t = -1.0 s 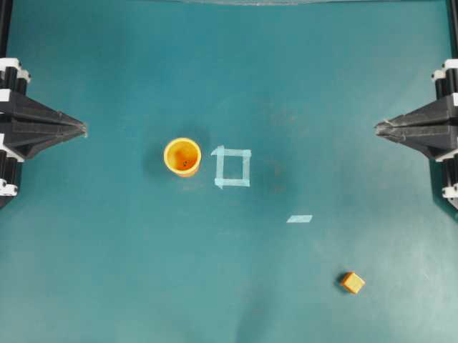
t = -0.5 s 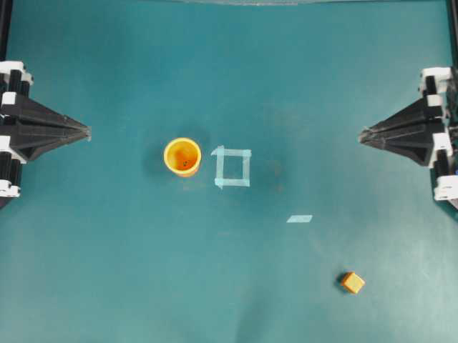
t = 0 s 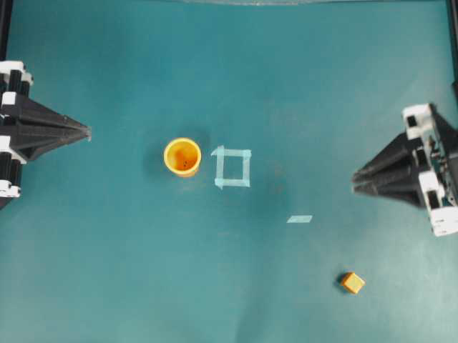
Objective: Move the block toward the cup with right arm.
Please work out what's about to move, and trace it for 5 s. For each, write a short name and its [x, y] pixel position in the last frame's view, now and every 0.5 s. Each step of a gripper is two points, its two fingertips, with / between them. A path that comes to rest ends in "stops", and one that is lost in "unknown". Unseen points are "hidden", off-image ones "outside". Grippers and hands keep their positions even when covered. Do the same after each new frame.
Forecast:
orange block: [352, 282] [352, 282] [352, 282] [352, 282] [355, 279] [355, 278] [352, 272] [329, 240] [291, 179] [252, 150] [210, 137]
robot's right gripper: [361, 205]/[354, 172] [354, 257]/[351, 213] [355, 303]/[361, 260] [352, 314]/[369, 272] [352, 303]/[374, 265] [346, 302]/[367, 264] [346, 298]/[360, 270] [315, 262]/[329, 232] [279, 189]/[299, 163] [236, 162]/[252, 133] [192, 151]/[208, 122]

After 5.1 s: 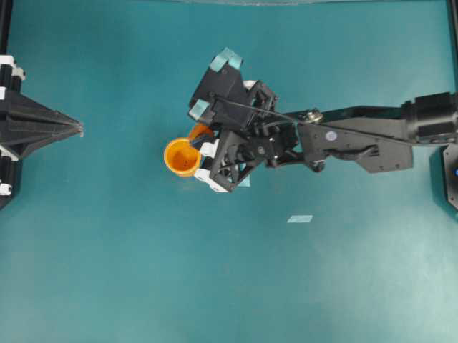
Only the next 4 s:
orange block: [201, 134] [181, 134] [174, 134] stops
robot's right gripper: [188, 154]/[203, 124] [168, 153]/[183, 124] [163, 154]/[178, 125] stops

